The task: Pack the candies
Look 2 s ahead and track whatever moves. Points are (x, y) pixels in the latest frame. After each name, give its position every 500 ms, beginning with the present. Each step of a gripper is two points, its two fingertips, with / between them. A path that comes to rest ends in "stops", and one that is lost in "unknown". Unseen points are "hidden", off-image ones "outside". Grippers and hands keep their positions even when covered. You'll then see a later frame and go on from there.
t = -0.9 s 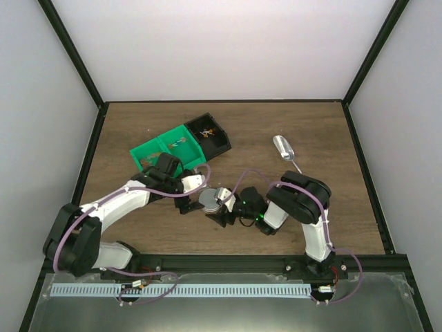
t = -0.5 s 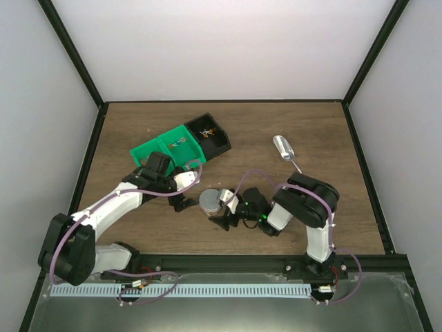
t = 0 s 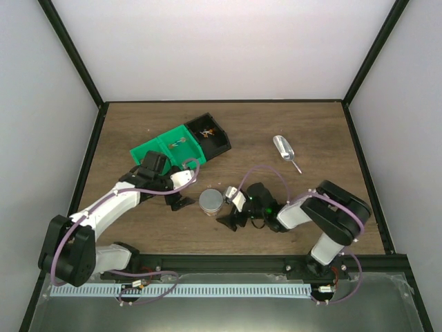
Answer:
robot's left gripper: (187, 178)/(194, 202) (184, 172)/(193, 196) (182, 142)/(197, 161) (135, 116)/(157, 120) (121, 142)/(145, 140)
robot's right gripper: (217, 219)/(227, 199) (221, 211)/(232, 190) (230, 152)/(246, 136) (277, 127)/(296, 122) (290, 150)/(309, 151)

